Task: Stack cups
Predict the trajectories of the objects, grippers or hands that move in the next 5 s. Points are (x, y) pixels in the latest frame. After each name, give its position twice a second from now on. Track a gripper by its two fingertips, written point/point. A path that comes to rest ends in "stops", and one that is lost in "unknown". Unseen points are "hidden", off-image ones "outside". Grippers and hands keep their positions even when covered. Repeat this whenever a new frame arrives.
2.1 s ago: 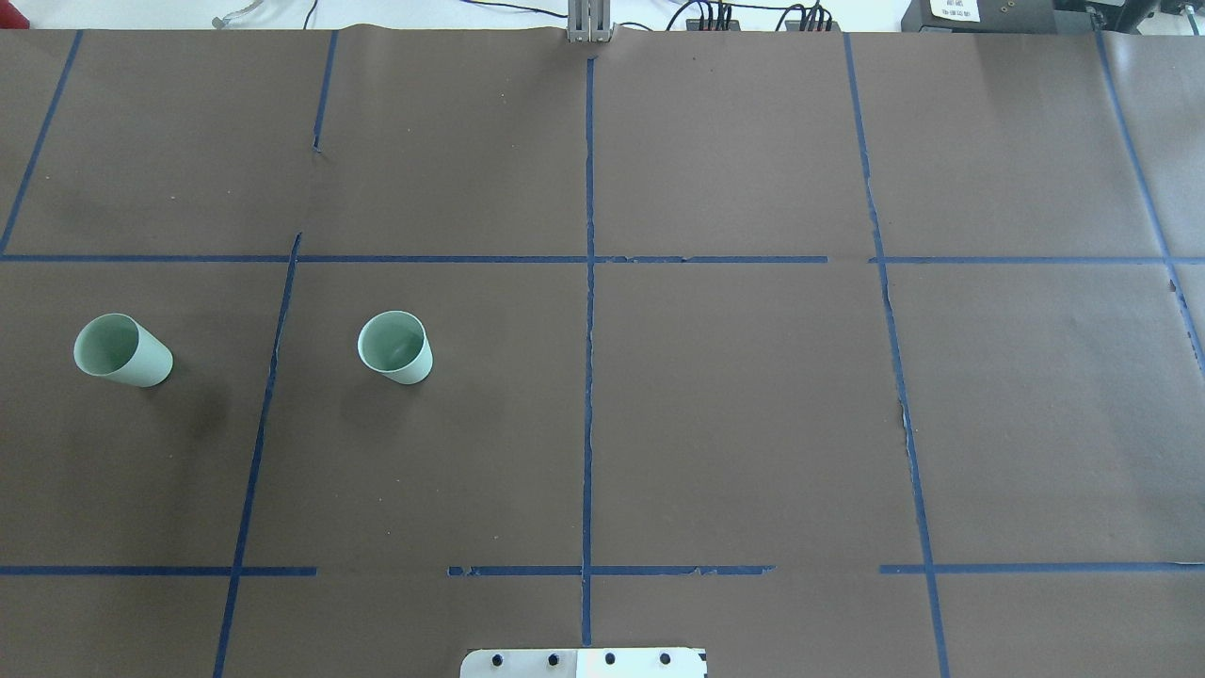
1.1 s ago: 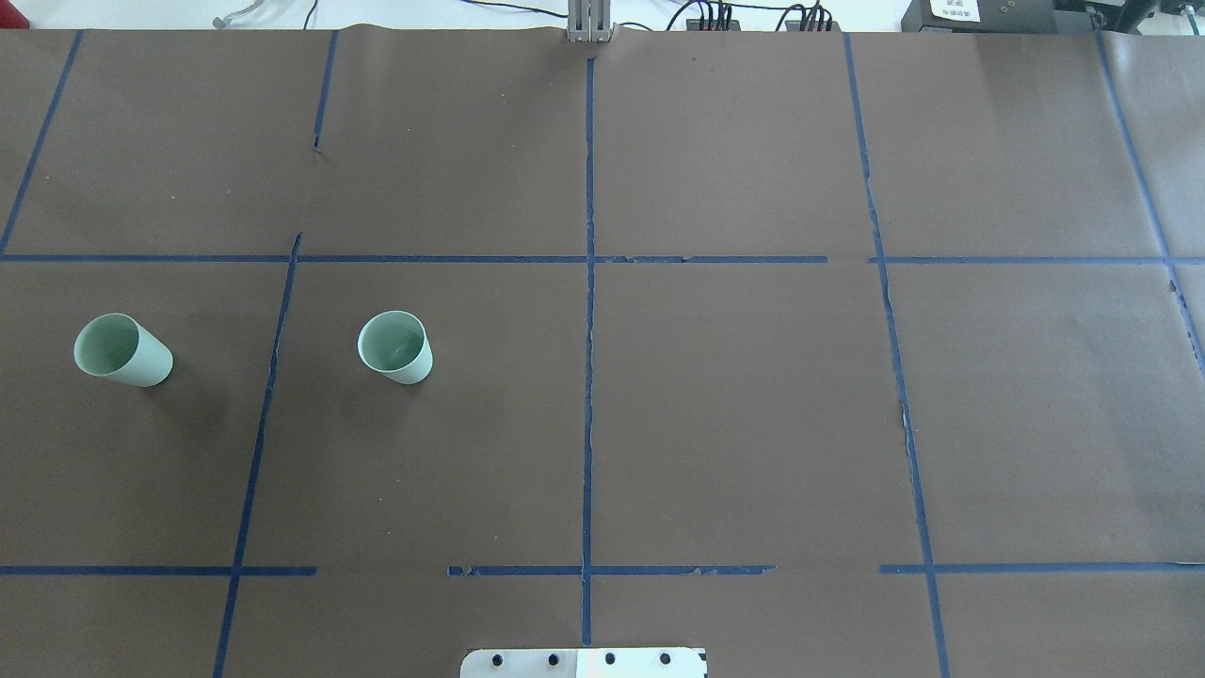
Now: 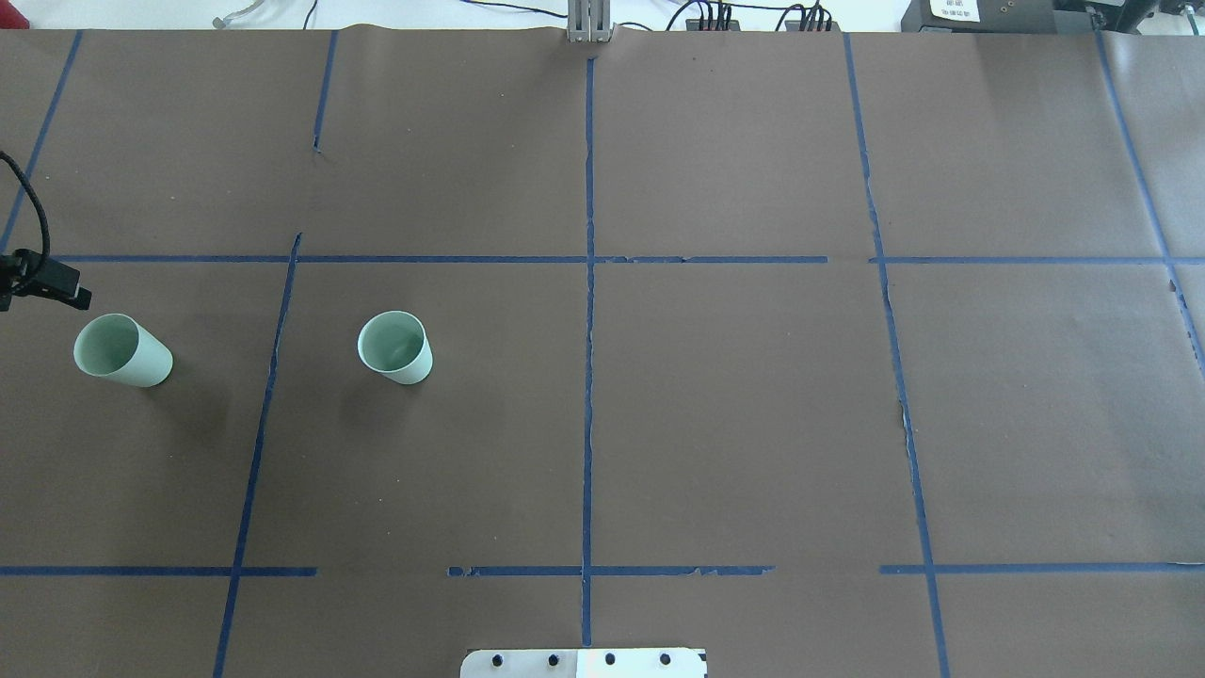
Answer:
mint green cup: (122, 350) (122, 350) (122, 350) (122, 351) (118, 354) (106, 334) (209, 298) (309, 301) (343, 309) (378, 318) (387, 333)
robot's left gripper: (23, 313)/(94, 313) (42, 338)/(111, 339) (49, 351)/(116, 352) (69, 359)/(111, 360) (93, 356)/(96, 356) (77, 339)/(80, 339) (164, 289)/(168, 288) (297, 318)/(300, 317) (336, 328)/(339, 328) (349, 326)/(352, 325) (338, 327)/(365, 322)

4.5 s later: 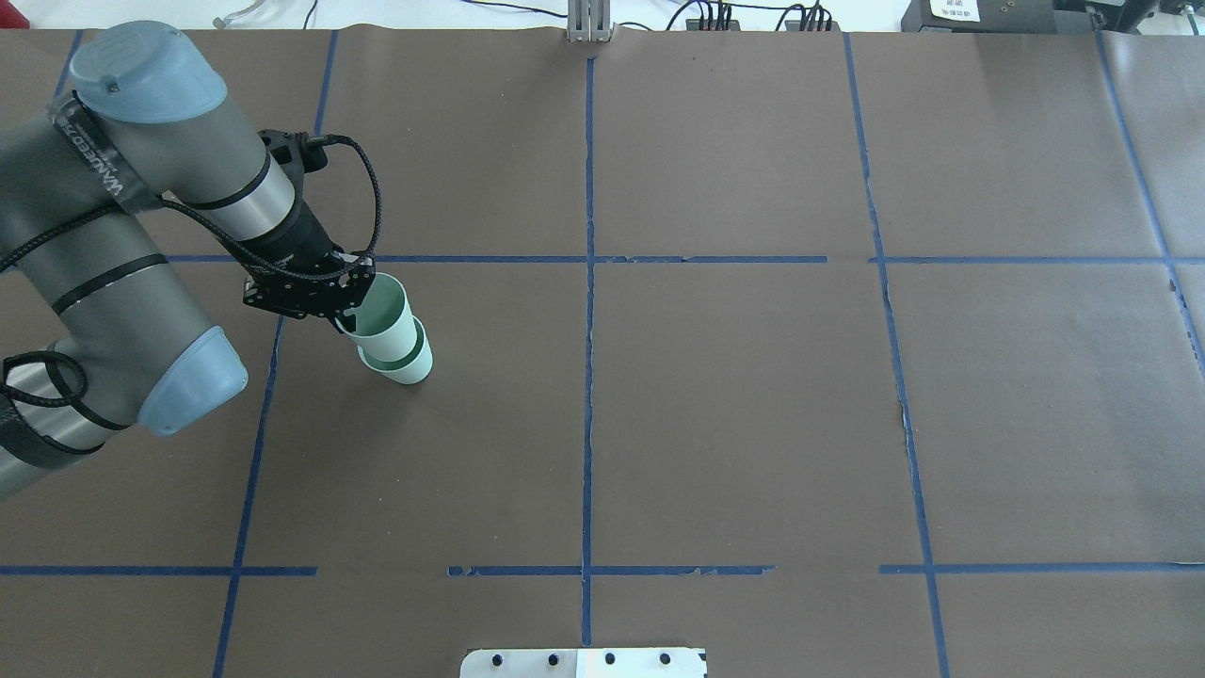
mint green cup: (378, 318) (387, 334) (392, 343) stops
robot's left gripper: (349, 326)/(352, 325) (337, 327)/(365, 322) (276, 280)/(353, 267) (99, 162)/(186, 162) outside outside outside outside outside stops

